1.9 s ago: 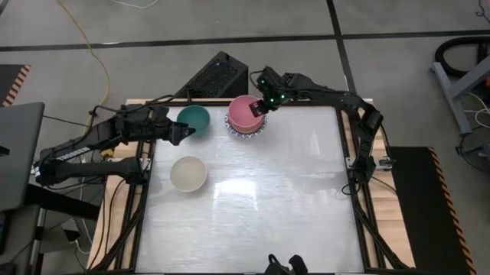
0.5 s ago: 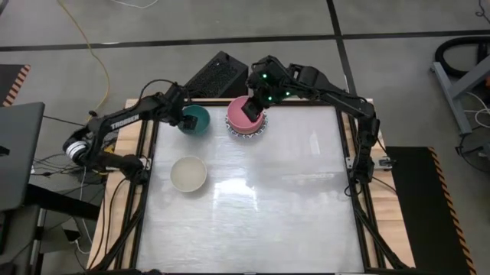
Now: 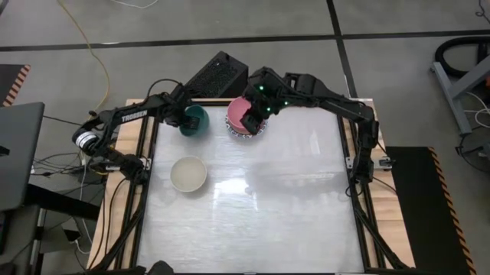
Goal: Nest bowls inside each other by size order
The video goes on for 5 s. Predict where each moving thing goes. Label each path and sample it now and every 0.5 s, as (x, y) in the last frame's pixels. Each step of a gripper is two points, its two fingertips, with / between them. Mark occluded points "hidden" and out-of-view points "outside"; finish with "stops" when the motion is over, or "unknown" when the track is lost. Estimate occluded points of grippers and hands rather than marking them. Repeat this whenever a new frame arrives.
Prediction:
teal bowl: (193, 121) (196, 121) (200, 121) (200, 121) (201, 129) (196, 99) (189, 85) (182, 71) (188, 67) (194, 63) (199, 66)
robot's left gripper: (183, 124)/(189, 125) (190, 122)/(190, 122) (182, 110)/(188, 113) (184, 119)/(194, 123) (192, 125)/(192, 126) (186, 96)/(186, 96) (154, 67)/(154, 67) (162, 63)/(162, 63) (167, 57)/(167, 57) (174, 54)/(174, 54) (180, 57)/(180, 57)
robot's right gripper: (241, 121)/(244, 116) (240, 126)/(243, 121) (240, 126)/(243, 121) (240, 129)/(243, 124) (239, 134)/(242, 128) (240, 112)/(244, 107) (219, 86)/(224, 80) (211, 85)/(220, 75) (214, 71)/(226, 61) stops

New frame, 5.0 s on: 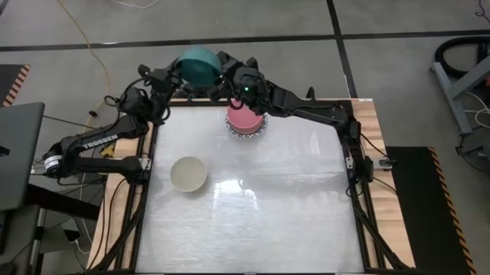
teal bowl: (199, 66) (207, 70) (211, 83) (229, 81) (245, 88) (246, 96) (246, 100) (246, 108) stops
robot's left gripper: (180, 57)/(180, 57) (188, 65)/(191, 66) (188, 72)/(198, 80) (182, 76)/(193, 85) (181, 88)/(191, 96) (180, 93)/(190, 101) (180, 96)/(190, 104) stops
robot's right gripper: (215, 69)/(226, 62) (224, 67)/(225, 67) (231, 74)/(231, 74) (239, 77)/(239, 77) (258, 91)/(258, 91) (257, 99)/(257, 99) (257, 102)/(258, 102) (258, 110)/(258, 110) (256, 111)/(259, 110) (255, 110)/(262, 109) (254, 105)/(261, 104)

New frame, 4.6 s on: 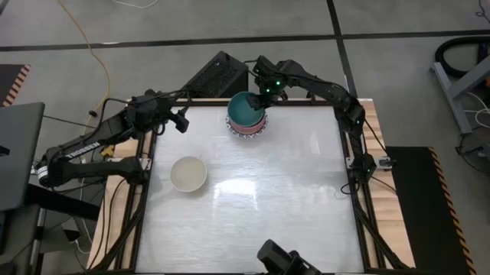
off-white bowl: (188, 174) (188, 174) (188, 174) (188, 174) (188, 174) (188, 174) (188, 174) (196, 166) (206, 156) (214, 106) (220, 77)
robot's left gripper: (179, 98)/(189, 106) (179, 98)/(189, 106) (178, 100)/(188, 108) (189, 129)/(193, 140) (180, 144)/(185, 153) (177, 146)/(184, 154) (179, 154)/(186, 162) (178, 163)/(182, 168) (199, 145)/(199, 145) (195, 85)/(195, 85) (200, 65)/(200, 65)
robot's right gripper: (255, 110)/(262, 109) (255, 104)/(262, 103) (256, 100)/(264, 99) (240, 114)/(247, 110) (235, 121)/(240, 116) (235, 122)/(240, 117) (235, 122)/(240, 117) (234, 126)/(239, 121) (241, 114)/(247, 109) (243, 91)/(251, 82) (237, 83)/(246, 73)

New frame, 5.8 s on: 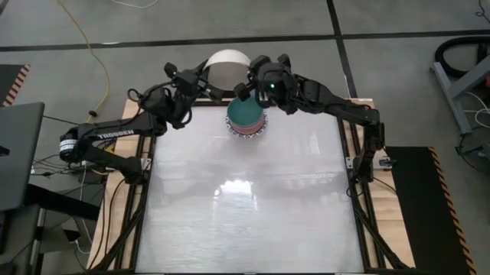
off-white bowl: (228, 70) (230, 80) (231, 90) (233, 100) (239, 100) (245, 100) (248, 106) (247, 107) stops
robot's left gripper: (210, 61)/(211, 62) (215, 71)/(224, 81) (206, 77)/(218, 89) (202, 89)/(212, 99) (203, 94)/(212, 102) (201, 97)/(209, 105) (198, 98)/(206, 106) (197, 99)/(206, 107) (197, 99)/(206, 107) (196, 101)/(204, 110) (203, 102)/(210, 111)
robot's right gripper: (246, 69)/(249, 67) (252, 75)/(252, 75) (250, 79)/(250, 79) (247, 96)/(247, 96) (253, 98)/(253, 98) (259, 98)/(259, 98) (259, 106)/(259, 106) (259, 106)/(260, 105) (258, 106)/(264, 104) (258, 107)/(264, 104) (250, 81)/(254, 75)

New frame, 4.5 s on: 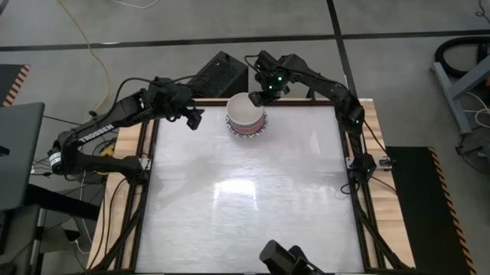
robot's left gripper: (196, 101)/(204, 110) (203, 102)/(210, 111) (207, 99)/(213, 108) (210, 100)/(217, 108) (208, 98)/(216, 105) (210, 96)/(217, 104) (231, 105)/(238, 115) (228, 105)/(235, 114) (218, 87)/(225, 97) (158, 70)/(162, 82) (164, 94)/(167, 104)
robot's right gripper: (258, 107)/(264, 104) (250, 81)/(254, 75) (249, 95)/(252, 89) (250, 108)/(254, 102) (254, 110)/(259, 105) (257, 98)/(262, 92) (271, 96)/(276, 89) (272, 97)/(277, 91) (280, 91)/(284, 83) (313, 89)/(314, 83) (328, 119)/(327, 109)

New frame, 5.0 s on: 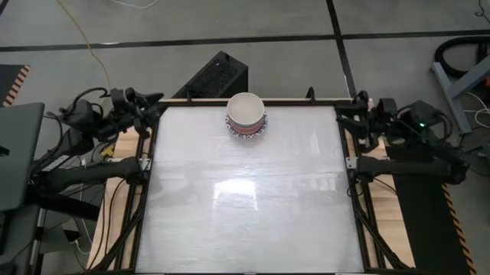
robot's left gripper: (164, 94)/(167, 104) (160, 104)/(163, 115) (178, 128)/(179, 137) (190, 142)/(191, 150) stops
robot's right gripper: (328, 119)/(327, 109) (332, 135)/(330, 126) (319, 151)/(317, 142) (313, 154)/(312, 145) (309, 155)/(309, 146) (306, 159)/(306, 150) stops

